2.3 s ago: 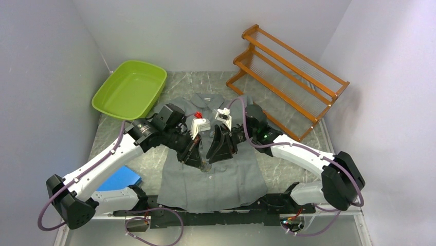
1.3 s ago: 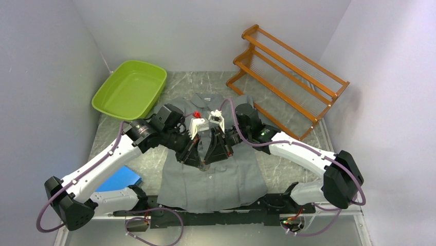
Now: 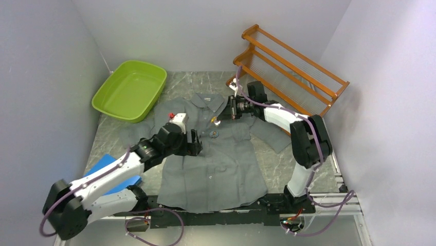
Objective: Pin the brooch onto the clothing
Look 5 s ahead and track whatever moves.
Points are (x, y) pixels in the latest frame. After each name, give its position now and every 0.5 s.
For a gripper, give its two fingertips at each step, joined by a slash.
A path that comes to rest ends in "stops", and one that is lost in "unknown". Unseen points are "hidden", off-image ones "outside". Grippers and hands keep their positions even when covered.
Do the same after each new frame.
white and gold round brooch: (215, 121) (214, 124) (217, 122) (221, 120) (227, 117) (228, 115) hidden hidden hidden hidden hidden
dark blue round badge: (213, 134) (214, 133) (216, 132) (219, 130) (222, 128) (223, 128) (223, 126) hidden hidden hidden hidden
robot's left gripper: (184, 146)/(201, 147) (192, 150)/(207, 150) (194, 148)/(209, 147) (194, 148)/(209, 146) (194, 148)/(209, 146) (189, 148)/(205, 148) (205, 130)/(216, 132) (215, 121)/(224, 124) (219, 119)/(230, 122) (224, 117)/(226, 117) (224, 119)/(224, 119)
robot's right gripper: (217, 119)/(217, 119) (218, 123)/(218, 123) (215, 123)/(215, 123) (221, 120)/(221, 120) (232, 115)/(233, 115) (232, 114)/(232, 114) (228, 109)/(228, 109) (227, 111)/(227, 111) (223, 114)/(224, 114) (223, 113)/(223, 113) (220, 115)/(230, 112)

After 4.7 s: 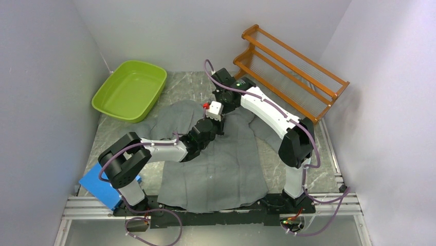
robot's left gripper: (225, 117)/(225, 117) (224, 121)/(224, 121) (226, 123)/(226, 123) (227, 123)/(227, 123) (229, 126)/(229, 126) (227, 122)/(227, 122) (224, 122)/(224, 122) (229, 128)/(229, 128) (229, 129)/(229, 129) (228, 128)/(229, 129) (221, 123)/(225, 128)
robot's right gripper: (223, 113)/(224, 113) (222, 115)/(236, 112) (231, 119)/(242, 115) (233, 125)/(239, 121) (232, 124)/(235, 122) (230, 128)/(233, 127) (230, 124)/(241, 114) (227, 120)/(230, 114) (227, 123)/(228, 118) (228, 123)/(228, 123) (227, 123)/(227, 123)

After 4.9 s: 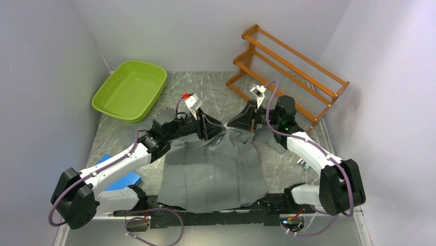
robot's left gripper: (222, 124)/(225, 129) (222, 127)/(226, 130) (226, 127)/(227, 128) (225, 129)/(225, 129) (224, 131)/(224, 131) (226, 134)/(226, 134) stops
robot's right gripper: (227, 123)/(227, 123) (227, 123)/(227, 123) (227, 124)/(227, 124) (229, 125)/(232, 112) (232, 138)/(236, 125) (233, 141)/(233, 126) (232, 135)/(231, 128) (232, 138)/(230, 127) (229, 136)/(229, 132) (226, 133)/(226, 131) (228, 136)/(230, 124)

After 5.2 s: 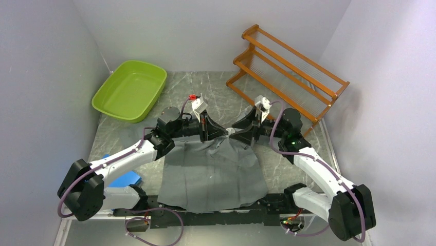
robot's right gripper: (230, 135)/(232, 125) (231, 135)/(231, 129) (226, 134)/(226, 132) (226, 141)/(227, 133) (229, 141)/(228, 136) (228, 139)/(228, 136) (226, 136)/(226, 133) (228, 140)/(228, 136) (230, 142)/(229, 138) (228, 138)/(227, 136) (224, 133)/(224, 132)

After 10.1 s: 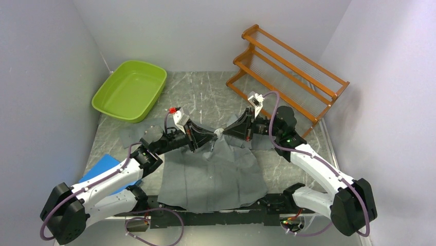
grey button-up shirt: (210, 162) (209, 163) (209, 164) (209, 164) (209, 164) (209, 165) (209, 166) (209, 158) (209, 149) (208, 145) (208, 145)
white and gold round brooch: (219, 132) hidden hidden hidden (233, 158) (233, 158) (232, 158) (227, 142) (221, 123) (217, 118) (217, 118)
dark blue round badge: (212, 147) hidden hidden hidden (223, 165) (223, 165) (223, 166) (222, 152) (221, 136) (217, 129) (217, 129)
robot's left gripper: (216, 134)/(216, 134) (216, 132)/(216, 132) (221, 134)/(222, 134) (230, 139)/(241, 157) (225, 126)/(240, 142) (187, 122)/(203, 124) (181, 133)/(193, 134) (179, 128)/(179, 128) (161, 89)/(161, 89) (146, 87)/(165, 84) (154, 138)/(170, 131)
robot's right gripper: (224, 130)/(224, 130) (226, 129)/(232, 116) (237, 117)/(251, 115) (238, 119)/(251, 120) (235, 121)/(247, 121) (234, 128)/(247, 129) (234, 132)/(238, 133) (235, 120)/(235, 120) (239, 89)/(239, 89) (243, 73)/(255, 74) (247, 117)/(260, 120)

